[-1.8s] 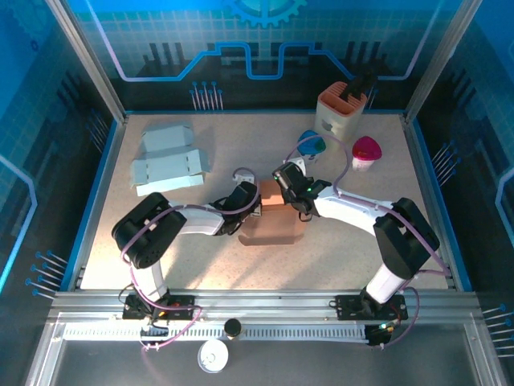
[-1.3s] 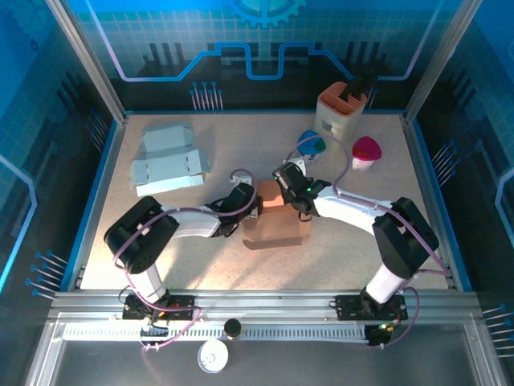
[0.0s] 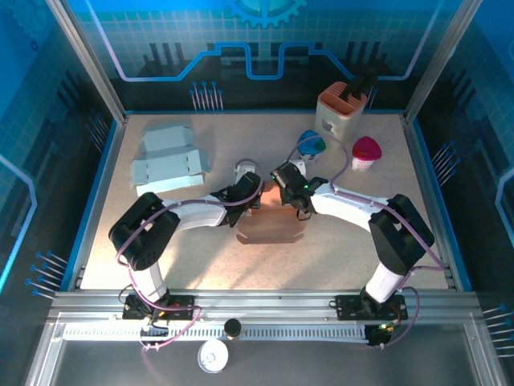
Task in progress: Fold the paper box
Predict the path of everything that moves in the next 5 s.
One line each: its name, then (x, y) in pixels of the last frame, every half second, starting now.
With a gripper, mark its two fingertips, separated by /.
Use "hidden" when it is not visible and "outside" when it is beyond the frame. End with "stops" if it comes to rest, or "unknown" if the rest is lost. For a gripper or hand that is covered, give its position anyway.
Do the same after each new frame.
orange paper box: (271, 215) (277, 209) (283, 202) (291, 208) (288, 210) (284, 208) (286, 208) (286, 208) (286, 208) (286, 207) (287, 204)
robot's left gripper: (244, 190)/(252, 191) (242, 182)/(260, 182) (225, 187)/(240, 186) (230, 221)/(239, 220) (253, 226)/(260, 224) (258, 221)/(265, 219) (258, 217)/(266, 215) (258, 215)/(266, 213) (258, 214)/(267, 212) (256, 214)/(267, 212) (247, 210)/(260, 208)
robot's right gripper: (296, 191)/(296, 191) (299, 193)/(300, 193) (315, 208)/(315, 208) (314, 229)/(314, 229) (300, 231)/(303, 238) (300, 211)/(308, 227) (272, 187)/(287, 188) (259, 194)/(271, 191) (260, 192)/(270, 189) (266, 188)/(266, 188) (280, 177)/(280, 177)

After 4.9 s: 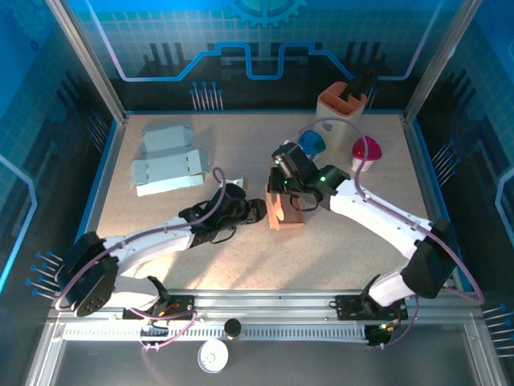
orange paper box: (284, 203) (296, 208) (300, 210) (293, 208) (290, 207) (291, 206) (291, 205) (292, 205) (290, 204) (275, 204) (271, 202)
robot's left gripper: (251, 210)/(263, 207) (240, 213)/(254, 212) (243, 220)/(256, 221) (243, 222)/(258, 224) (245, 218)/(262, 221) (246, 212)/(263, 217) (252, 204)/(264, 207) (258, 201)/(266, 204) (261, 201)/(261, 202) (242, 193)/(242, 194) (241, 194)/(242, 195)
robot's right gripper: (276, 179)/(276, 179) (305, 174)/(305, 174) (318, 178)/(318, 178) (309, 178)/(310, 180) (309, 171)/(311, 175) (317, 152)/(327, 155) (319, 175)/(329, 173) (318, 173)/(328, 172) (315, 174)/(325, 172) (302, 187)/(312, 181) (296, 193)/(306, 185)

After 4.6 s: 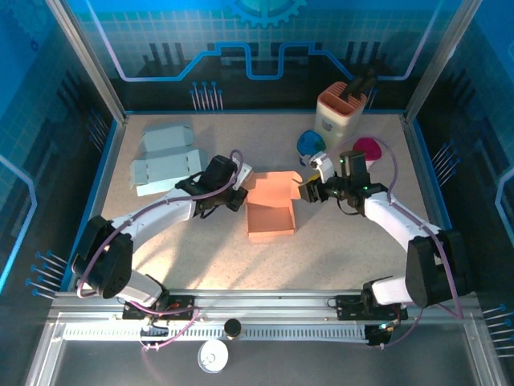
orange paper box: (271, 204) (271, 202) (270, 201) (265, 199) (262, 185) (261, 188) (260, 190) (260, 193) (265, 199) (269, 205) (269, 203)
robot's left gripper: (242, 194)/(242, 194) (241, 194)/(242, 194) (241, 193)/(242, 193) (239, 190)/(239, 190) (238, 177)/(239, 177) (238, 180)/(239, 180) (240, 185)/(241, 185) (241, 188)/(242, 188) (246, 193)/(247, 193) (248, 196)/(248, 196) (249, 198)/(249, 198)
robot's right gripper: (299, 188)/(309, 181) (296, 192)/(305, 185) (294, 188)/(296, 186) (290, 186)/(290, 186) (284, 172)/(284, 172) (281, 172)/(281, 172) (282, 176)/(282, 176) (274, 183)/(285, 180) (281, 191)/(296, 194) (286, 200)/(295, 210) (279, 191)/(284, 202)

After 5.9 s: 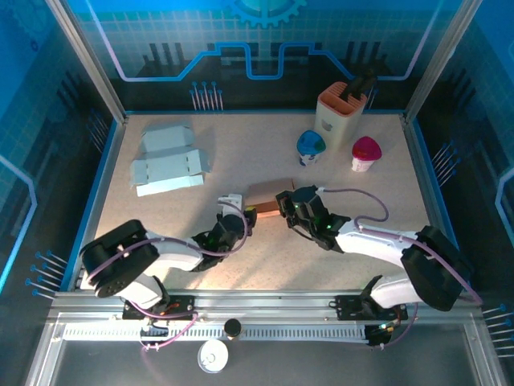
robot's left gripper: (240, 206)/(251, 207) (227, 207)/(244, 206) (231, 204)/(244, 201) (243, 205)/(253, 202) (248, 204)/(255, 202) (249, 203)/(256, 202) (249, 204)/(254, 203) (247, 203)/(250, 203) (241, 202)/(243, 202) (238, 204)/(244, 202) (230, 198)/(240, 192)
robot's right gripper: (278, 197)/(278, 197) (278, 199)/(278, 199) (281, 207)/(281, 207) (283, 213)/(284, 217) (287, 210)/(291, 220) (311, 190)/(323, 201) (298, 190)/(308, 196) (284, 194)/(296, 199) (278, 195)/(289, 200) (275, 195)/(280, 200) (281, 192)/(284, 199)

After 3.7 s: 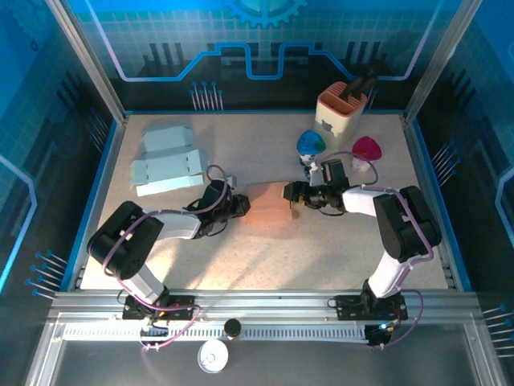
orange paper box: (268, 203) (269, 200) (269, 198) (270, 196) (271, 197) (271, 198) (274, 198) (280, 198) (287, 209) (290, 211) (290, 212)
robot's left gripper: (245, 203)/(248, 203) (241, 203)/(243, 202) (235, 200)/(245, 197) (231, 197)/(239, 189) (244, 202)/(247, 189) (249, 205)/(252, 193) (249, 204)/(252, 193) (238, 187)/(253, 191) (261, 205)/(270, 228) (267, 208)/(271, 231) (274, 209)/(277, 224)
robot's right gripper: (283, 195)/(295, 200) (275, 195)/(284, 200) (276, 194)/(280, 199) (286, 191)/(287, 199) (288, 193)/(289, 202) (287, 193)/(289, 201) (288, 192)/(289, 201) (295, 190)/(296, 201) (302, 201)/(304, 213) (302, 204)/(304, 216) (301, 205)/(303, 217)

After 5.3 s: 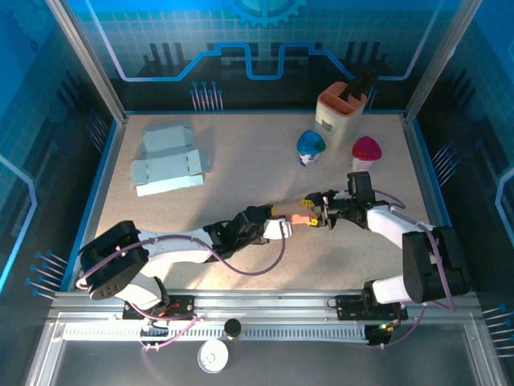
orange paper box: (291, 212) (281, 216) (272, 219) (264, 222) stops
robot's left gripper: (274, 212)/(277, 224) (273, 215)/(275, 226) (261, 223)/(263, 234) (249, 221)/(252, 231) (248, 223)/(251, 235) (250, 220)/(253, 234) (250, 220)/(253, 234) (251, 219)/(255, 233) (252, 220)/(255, 231) (253, 218)/(257, 229) (255, 215)/(259, 228)
robot's right gripper: (301, 205)/(303, 216) (306, 196)/(311, 215) (321, 190)/(335, 199) (301, 213)/(318, 207) (290, 212)/(305, 204) (285, 213)/(298, 205) (285, 212)/(292, 207) (285, 213)/(289, 210) (287, 211)/(287, 211) stops

